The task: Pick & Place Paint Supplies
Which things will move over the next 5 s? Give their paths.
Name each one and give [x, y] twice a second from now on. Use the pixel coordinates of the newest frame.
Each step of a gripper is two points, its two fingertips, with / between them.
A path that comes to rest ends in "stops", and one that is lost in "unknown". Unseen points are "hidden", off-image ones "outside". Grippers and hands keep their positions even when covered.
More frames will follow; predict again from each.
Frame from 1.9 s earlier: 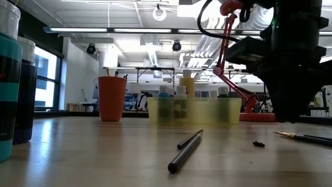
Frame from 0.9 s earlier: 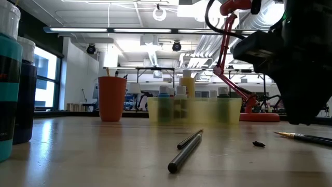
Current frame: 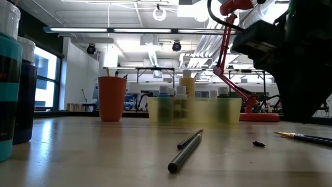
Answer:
black paintbrush with golden bristles: [310, 139] [310, 139] [310, 139] [310, 139] [312, 139] [319, 141] [325, 142] stops
robot's right gripper: [291, 122]/[299, 124] [291, 119]/[292, 119] [306, 143]/[306, 143] [322, 124]/[322, 124] [327, 126]/[328, 126] [319, 144]/[319, 144] [329, 131]/[329, 131] outside [301, 109]/[312, 111] [293, 113]/[308, 116] [304, 141]/[318, 143]

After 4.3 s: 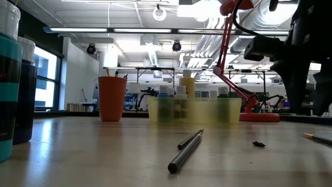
black paintbrush with golden bristles: [325, 141] [325, 140] [325, 140] [326, 139] [315, 126] [246, 68] [170, 25] [166, 17] [168, 9] [167, 6] [172, 6]
robot's left gripper: outside outside outside outside outside outside outside outside [163, 16]/outside [168, 16]/outside [175, 13]/outside
robot's right gripper: [296, 113]/[315, 117] [299, 134]/[313, 137] [305, 141]/[312, 143] [306, 141]/[306, 141] [291, 125]/[292, 125] [219, 66]/[219, 66] [169, 16]/[169, 16] [167, 8]/[167, 8] outside stops

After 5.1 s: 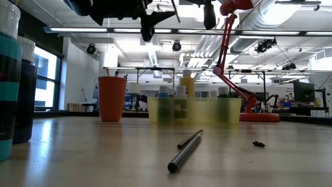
black paintbrush with golden bristles: [174, 6] [176, 6] [177, 8] [171, 9] [137, 29] [117, 52] [110, 73] [105, 91] [106, 93] stops
robot's left gripper: [175, 11]/outside [176, 2]/outside outside outside [135, 17]/[135, 17] [112, 44]/[112, 43] [106, 67]/[106, 67] [104, 71]/[107, 68] [111, 29]/[113, 24] [110, 1]/outside [109, 5]/[109, 3]
robot's right gripper: outside outside outside outside outside outside outside outside outside [233, 1]/[234, 4] outside

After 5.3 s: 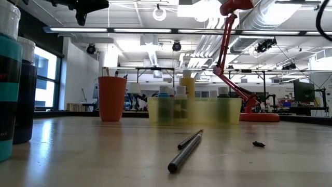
black paintbrush: hidden hidden hidden hidden hidden hidden hidden [246, 39] [179, 13] [160, 11] [157, 10]
robot's left gripper: [109, 5]/[109, 3] [109, 5]/[109, 4] [109, 8]/[109, 7] [109, 9]/[108, 7] [109, 9]/[108, 7] [109, 9]/[108, 7] [109, 9]/[108, 7] [112, 17]/[111, 15] [129, 16]/[126, 6] [145, 14]/[142, 2] [165, 4]/outside
robot's right gripper: outside outside outside outside outside outside [329, 65]/[329, 65] [226, 32]/[226, 32] [181, 1]/[181, 1] [163, 1]/[163, 1] outside

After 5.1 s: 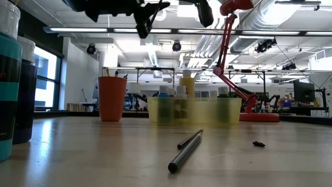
black paintbrush: [157, 10] [157, 10] [157, 9] [150, 13] [129, 30] [112, 58] [108, 79] [109, 89] [110, 94] stops
robot's left gripper: [168, 3]/outside [170, 6]/outside [170, 0]/outside outside [138, 17]/[138, 17] [121, 44]/[121, 44] [115, 64]/[115, 64] [117, 72]/[117, 71] [122, 44]/[124, 40] [119, 12]/[118, 9] [118, 14]/[118, 11]
robot's right gripper: outside outside outside outside outside outside outside outside outside outside [176, 44]/[177, 45]

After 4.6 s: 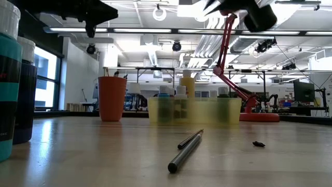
thin black paintbrush: [190, 139] [190, 139] [190, 139] [190, 139] [190, 139] [190, 139] [188, 139] [186, 139] [191, 139] [174, 112] [153, 48]
robot's left gripper: [118, 14]/[118, 11] [118, 14]/[118, 11] [117, 18]/[117, 15] [114, 19]/[113, 15] [114, 19]/[113, 15] [114, 20]/[113, 16] [114, 20]/[113, 16] [114, 21]/[113, 17] [114, 22]/[113, 18] [114, 22]/[113, 19] [111, 23]/[110, 19]
robot's right gripper: [200, 14]/[200, 15] [163, 35]/[163, 36] [153, 33]/[153, 33] [183, 46]/[183, 46] [201, 104]/[201, 104] [192, 106]/[201, 108] [202, 126]/[208, 127] [202, 131]/[209, 132] [202, 145]/[202, 146] [182, 106]/[182, 106] [156, 47]/[157, 47]

